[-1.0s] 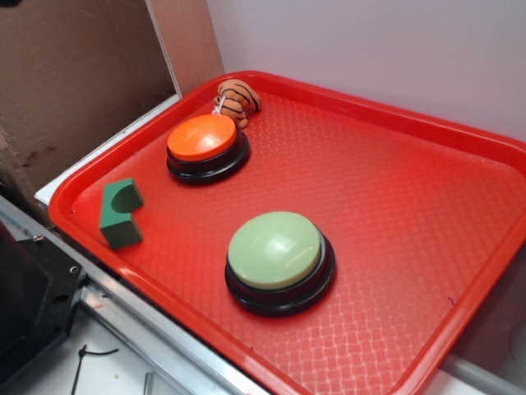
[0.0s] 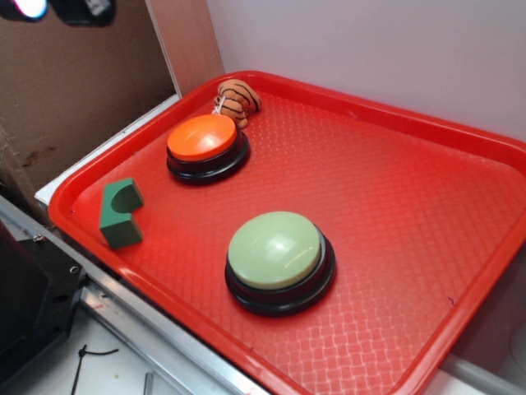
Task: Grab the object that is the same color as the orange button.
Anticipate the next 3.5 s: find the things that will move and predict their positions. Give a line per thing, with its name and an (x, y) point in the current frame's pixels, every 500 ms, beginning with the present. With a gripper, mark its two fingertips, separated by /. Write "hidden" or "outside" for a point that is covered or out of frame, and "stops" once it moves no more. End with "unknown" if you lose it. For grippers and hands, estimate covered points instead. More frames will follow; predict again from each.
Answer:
orange striped plush toy: (237, 101) (237, 101) (237, 101) (236, 101) (234, 101) (228, 93) (213, 58) (198, 36)
robot's right gripper: (50, 15)/(106, 18) (135, 52)/(197, 45) (188, 80)/(245, 72) (208, 93)/(262, 88) (218, 106)/(264, 102) (225, 111)/(258, 109) (213, 72)/(248, 74) (204, 51)/(239, 52)

